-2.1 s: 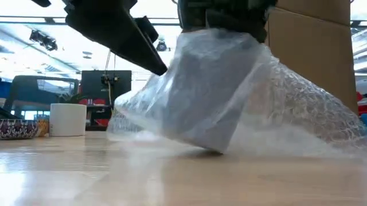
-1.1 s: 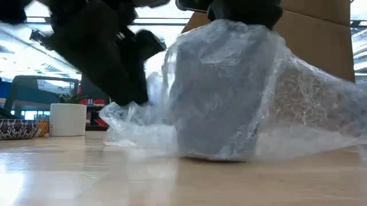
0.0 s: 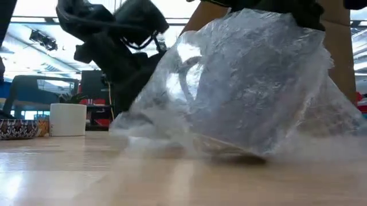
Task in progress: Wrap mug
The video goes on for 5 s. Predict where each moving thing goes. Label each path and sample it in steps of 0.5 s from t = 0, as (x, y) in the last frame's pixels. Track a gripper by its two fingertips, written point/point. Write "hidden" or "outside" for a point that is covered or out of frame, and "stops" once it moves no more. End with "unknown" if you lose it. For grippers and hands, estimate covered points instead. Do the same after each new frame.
grey mug: (252, 89) (257, 90) (252, 90) (244, 90) (235, 93) (248, 100) (247, 102) stops
bubble wrap sheet: (241, 94) (236, 94) (234, 96) (232, 97) (240, 103) (252, 103) (252, 104) stops
left gripper: (132, 125)/(150, 124) (142, 81)/(155, 77) (117, 40)/(141, 41) (102, 79)/(109, 77) (181, 124)/(188, 117) (202, 117)/(209, 109) (166, 95)/(189, 91) (131, 67)/(168, 63) (121, 28)/(133, 25) (120, 21)/(124, 20) (121, 29)/(126, 27)
right gripper: (258, 60)/(275, 64) (264, 62)/(281, 66) (258, 62)/(275, 66) (253, 62)/(270, 65) (242, 69)/(257, 71) (244, 77)/(257, 78) (245, 71)/(257, 72) (248, 73)/(259, 74) (240, 72)/(252, 72) (245, 82)/(257, 82) (241, 94)/(253, 94)

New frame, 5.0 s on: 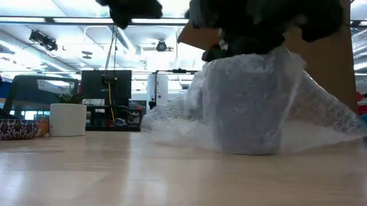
grey mug: (247, 105) (243, 105) (243, 105) (231, 103) (191, 105) (167, 105) (149, 104) (138, 103) stops
bubble wrap sheet: (251, 106) (249, 106) (249, 106) (240, 105) (221, 103) (205, 103) (190, 103) (181, 103) (184, 102) (189, 102) (187, 103)
left gripper: (121, 29)/(126, 27) (108, 33)/(112, 31) (67, 55)/(73, 53) (66, 59)/(71, 57) (81, 70)/(88, 66) (82, 63)/(89, 59) (78, 50)/(85, 46) (79, 47)/(86, 43) (87, 56)/(94, 52) (93, 55)/(101, 50) (96, 54)/(104, 48)
right gripper: (241, 94)/(253, 94) (252, 45)/(258, 43) (291, 28)/(296, 23) (283, 72)/(290, 69) (242, 53)/(250, 52) (229, 55)/(236, 53) (224, 66)/(231, 64) (240, 94)/(248, 93) (277, 128)/(289, 130) (268, 83)/(284, 90) (306, 119)/(316, 121)

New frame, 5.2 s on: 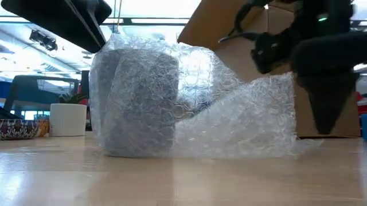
grey mug: (138, 103) (138, 103) (138, 103) (138, 103) (138, 103) (138, 103) (138, 103) (138, 103) (138, 103) (138, 103) (149, 104)
bubble wrap sheet: (186, 103) (188, 102) (183, 98) (175, 93) (167, 91) (159, 93) (159, 93) (163, 92) (175, 93) (172, 96) (171, 96)
left gripper: (97, 54)/(106, 48) (97, 58)/(106, 50) (96, 58)/(104, 51) (93, 54)/(101, 50) (98, 46)/(105, 42) (107, 34)/(114, 29) (111, 31)/(117, 25) (111, 32)/(117, 27) (107, 37)/(114, 31) (17, 45)/(50, 49) (100, 93)/(116, 87)
right gripper: (321, 133)/(328, 133) (318, 139)/(324, 139) (271, 100)/(277, 101) (195, 33)/(201, 35) (164, 17)/(171, 20) (163, 36)/(170, 38) (189, 51)/(195, 52) (232, 63)/(237, 64) (286, 88)/(292, 88) (208, 61)/(221, 69) (196, 55)/(209, 66)

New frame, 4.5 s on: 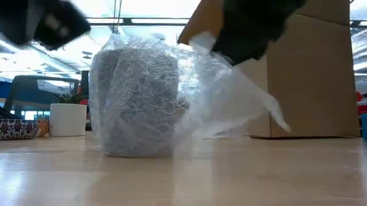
grey mug: (138, 103) (149, 104) (150, 104) (150, 104) (150, 105) (150, 105) (150, 105) (150, 105) (151, 105) (153, 105) (154, 105)
bubble wrap sheet: (172, 96) (171, 96) (176, 95) (176, 95) (181, 95) (186, 94) (184, 93) (186, 93) (186, 95) (198, 97) (212, 95)
left gripper: (17, 45)/(50, 49) (100, 93)/(116, 87) (103, 106)/(117, 99) (87, 86)/(111, 76) (89, 74)/(103, 70) (52, 72)/(65, 69) (43, 86)/(57, 83) (86, 80)/(101, 74) (105, 75)/(118, 69) (118, 73)/(133, 69) (118, 77)/(131, 66)
right gripper: (208, 61)/(221, 69) (196, 55)/(209, 66) (193, 48)/(204, 57) (197, 80)/(202, 77) (181, 57)/(186, 61) (183, 45)/(189, 53) (201, 49)/(207, 55) (192, 44)/(198, 50) (175, 50)/(181, 57) (168, 41)/(176, 50) (229, 5)/(236, 8)

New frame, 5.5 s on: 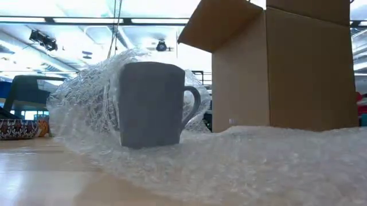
grey mug: (155, 105) (155, 105) (155, 105) (155, 105) (155, 105) (155, 105) (155, 105) (154, 105) (151, 104) (148, 104) (147, 104)
bubble wrap sheet: (198, 137) (198, 137) (194, 135) (185, 131) (178, 122) (176, 95) (175, 69) (137, 76) (104, 80) (97, 79) (108, 80)
left gripper: outside outside outside outside (132, 23)/(140, 19) (138, 23)/(146, 20) (143, 22)/(152, 20) (53, 35)/(63, 32) outside outside (61, 27)/(71, 23)
right gripper: outside outside (239, 20)/(250, 22) outside outside outside (349, 10)/(356, 15) (254, 55)/(259, 61) (199, 44)/(204, 52) (160, 26)/(164, 33) (144, 37)/(152, 47)

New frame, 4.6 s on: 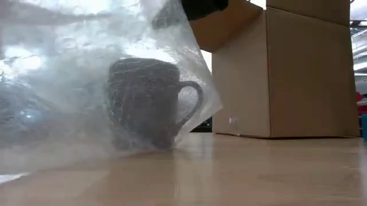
grey mug: (147, 104) (147, 104) (146, 105) (144, 105) (144, 106) (145, 106) (150, 106) (155, 105) (159, 105) (156, 106) (153, 106)
bubble wrap sheet: (97, 79) (110, 80) (116, 83) (119, 86) (126, 92) (126, 92) (133, 93) (140, 94) (145, 95) (139, 97) (132, 98)
left gripper: outside (71, 28)/(80, 25) (92, 26)/(102, 23) (101, 24)/(110, 21) (124, 48)/(133, 43) (116, 57)/(126, 53) (124, 59)/(133, 55) (131, 61)/(140, 58) (137, 63)/(145, 60) (133, 64)/(144, 61) (131, 48)/(142, 43)
right gripper: (152, 23)/(156, 29) (143, 42)/(151, 51) (143, 55)/(152, 62) (147, 60)/(156, 66) (146, 65)/(156, 70) (150, 66)/(161, 72) (166, 54)/(175, 59) (181, 42)/(190, 47) (188, 35)/(196, 40) (159, 53)/(169, 57) (160, 62)/(170, 67)

